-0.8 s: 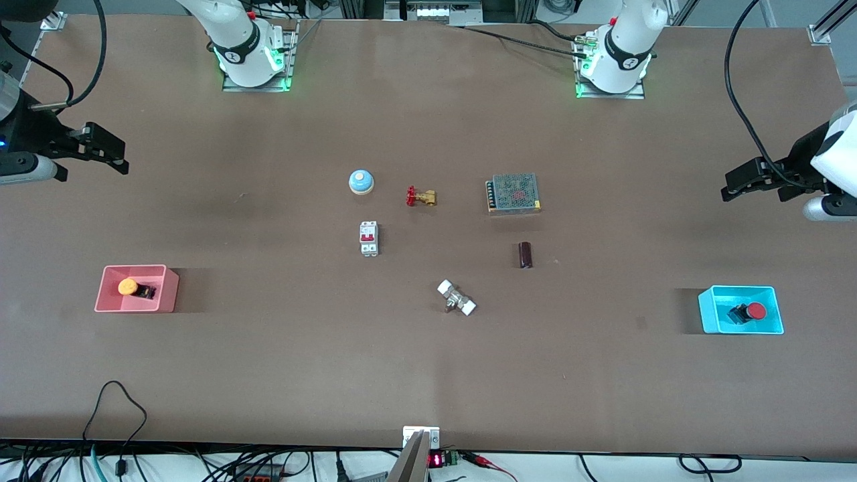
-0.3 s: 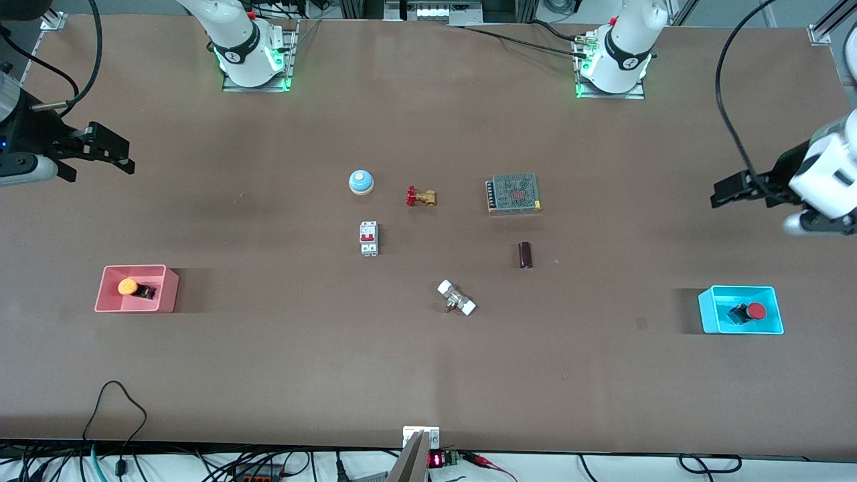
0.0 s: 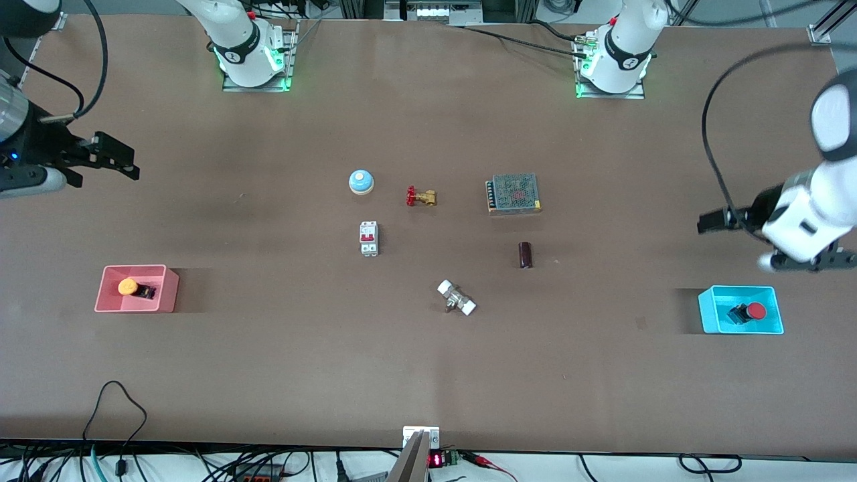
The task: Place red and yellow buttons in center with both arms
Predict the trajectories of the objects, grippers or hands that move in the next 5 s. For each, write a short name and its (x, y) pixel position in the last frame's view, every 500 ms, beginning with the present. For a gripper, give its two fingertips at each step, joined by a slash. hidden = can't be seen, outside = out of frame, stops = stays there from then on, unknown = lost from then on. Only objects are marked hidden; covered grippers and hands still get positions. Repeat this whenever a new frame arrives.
yellow push button: (135, 288) (135, 288) (135, 288) (135, 288) (135, 288) (135, 288) (135, 288) (135, 288) (148, 279) (174, 260) (200, 241)
robot's left gripper: (700, 231)/(746, 229) (705, 280)/(744, 274) (740, 306)/(780, 301) (739, 313)/(779, 312) (735, 312)/(774, 313) (727, 310)/(764, 311) (730, 311)/(751, 311) (733, 312)/(746, 312) (733, 313)/(749, 314) (740, 323)/(760, 323) (741, 325)/(759, 325)
robot's right gripper: (83, 183)/(135, 176) (86, 200)/(134, 191) (69, 241)/(114, 234) (71, 276)/(116, 271) (89, 293)/(131, 289) (97, 291)/(136, 288) (107, 290)/(145, 285) (112, 291)/(146, 286) (124, 291)/(142, 288) (109, 290)/(127, 286) (179, 240)/(199, 239)

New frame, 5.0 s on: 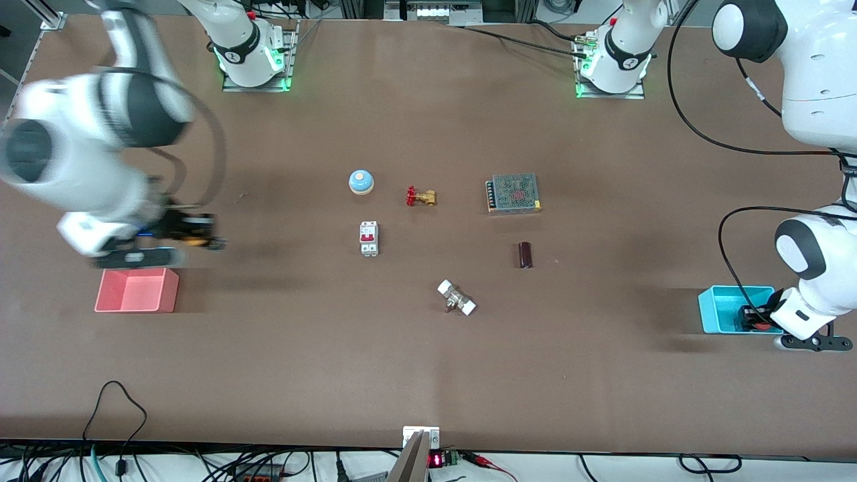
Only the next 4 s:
yellow push button: (202, 240) (275, 249) (283, 247) (291, 244) (297, 242) stops
red push button: (757, 321) (759, 324) (721, 301) (683, 278) (650, 259) (641, 256) (630, 255) stops
robot's left gripper: (742, 325)/(758, 325) (746, 329)/(761, 329) (748, 315)/(765, 317) (669, 266)/(683, 268) (639, 259)/(651, 260) (629, 254)/(641, 254) (622, 255)/(642, 254) (643, 268)/(682, 269) (689, 254)/(735, 255)
robot's right gripper: (190, 240)/(210, 239) (265, 250)/(282, 250) (275, 245)/(292, 244) (286, 244)/(302, 244) (282, 245)/(307, 245) (251, 250)/(291, 253) (122, 205)/(174, 209) (61, 163)/(116, 169) (78, 169)/(130, 174)

